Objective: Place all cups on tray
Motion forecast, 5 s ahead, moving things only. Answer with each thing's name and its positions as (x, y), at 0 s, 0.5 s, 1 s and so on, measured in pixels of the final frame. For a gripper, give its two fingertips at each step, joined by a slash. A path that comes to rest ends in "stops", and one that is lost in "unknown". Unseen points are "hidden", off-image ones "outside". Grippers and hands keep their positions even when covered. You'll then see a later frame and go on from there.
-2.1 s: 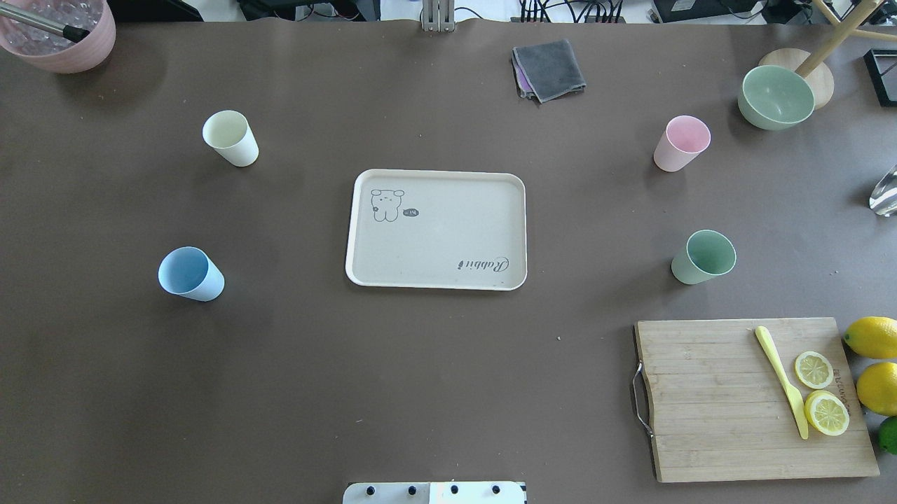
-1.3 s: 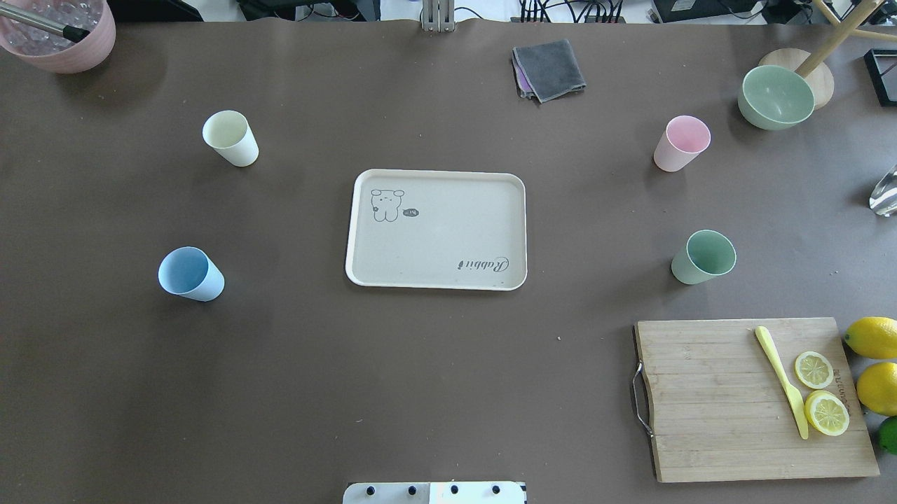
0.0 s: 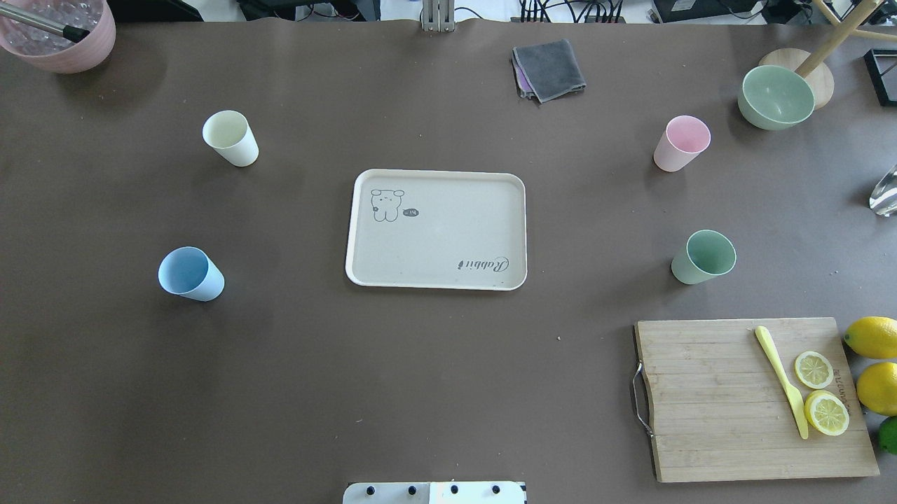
green cup: (704, 258) (704, 258) (704, 258) (704, 258) (704, 258) (704, 258) (704, 258) (704, 258) (682, 249) (651, 237) (612, 234)
robot's right gripper: outside outside outside outside outside (839, 222)/(876, 212) (759, 232)/(794, 219) (723, 245)/(758, 234) (713, 254)/(740, 246) (705, 246)/(706, 245) (593, 230)/(594, 230)

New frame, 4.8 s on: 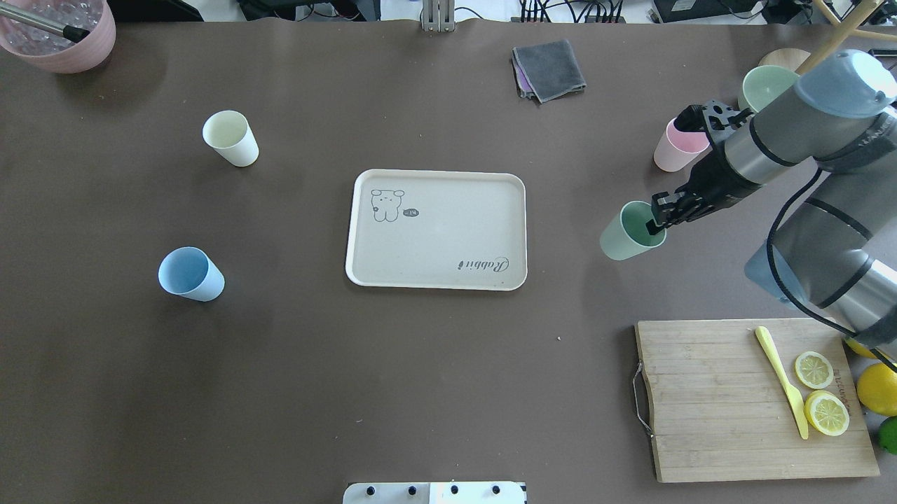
green cup: (634, 231) (587, 238) (540, 246) (502, 252) stops
blue cup: (191, 274) (191, 274) (191, 274) (191, 274) (191, 274) (191, 272) (231, 255) (350, 226) (382, 239) (395, 251) (395, 251)
robot's left gripper: outside outside outside/(23, 224) (63, 242)/(114, 244) (132, 259)/(178, 261) (162, 264)/(178, 265) (224, 243)/(225, 243) (322, 222)/(323, 222) (367, 243)/(368, 243) (356, 231)/(380, 231) (235, 136)/(289, 146)
robot's right gripper: (650, 230)/(651, 230) (548, 238)/(550, 239) (524, 249)/(526, 249) (523, 225)/(557, 228) (573, 201)/(621, 210) (584, 200)/(631, 209) (627, 170)/(671, 181) (699, 141)/(742, 146) (705, 137)/(745, 142) (695, 141)/(731, 146) (689, 154)/(694, 155)

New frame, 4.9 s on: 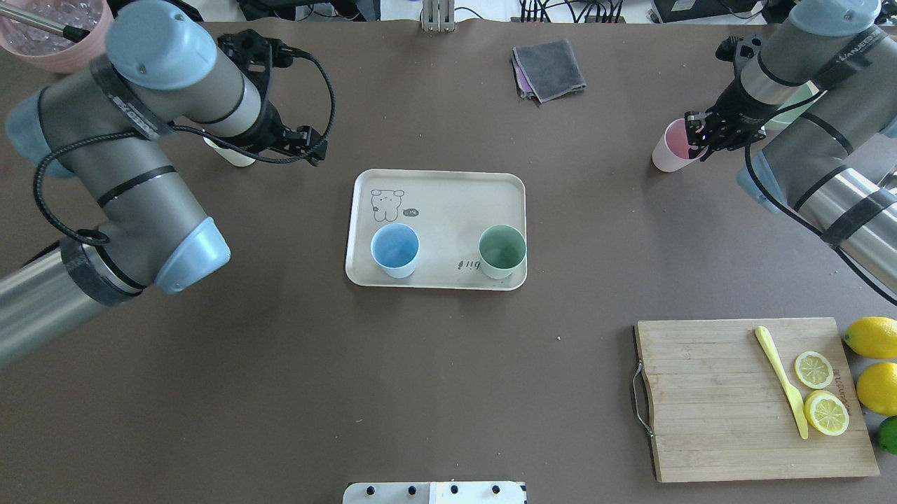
pink cup: (678, 144) (604, 142) (541, 152) (508, 177) (486, 193) stops
cream cup: (231, 137) (231, 137) (231, 137) (233, 137) (263, 133) (347, 161) (398, 204) stops
robot's left gripper: (259, 153)/(313, 160) (171, 104)/(222, 113) (170, 113)/(218, 121) (194, 136)/(225, 141) (246, 123)/(247, 123) (334, 161)/(335, 161) (372, 197)/(384, 197) (222, 143)/(274, 147) (25, 138)/(81, 155) outside outside
robot's right gripper: (689, 153)/(704, 155) (635, 147)/(637, 148) (546, 169)/(548, 170) (509, 199)/(511, 199) (500, 196)/(515, 199) (506, 163)/(556, 175) (569, 154)/(618, 165) (647, 155)/(696, 164) (784, 169)/(832, 170) (884, 201)/outside outside

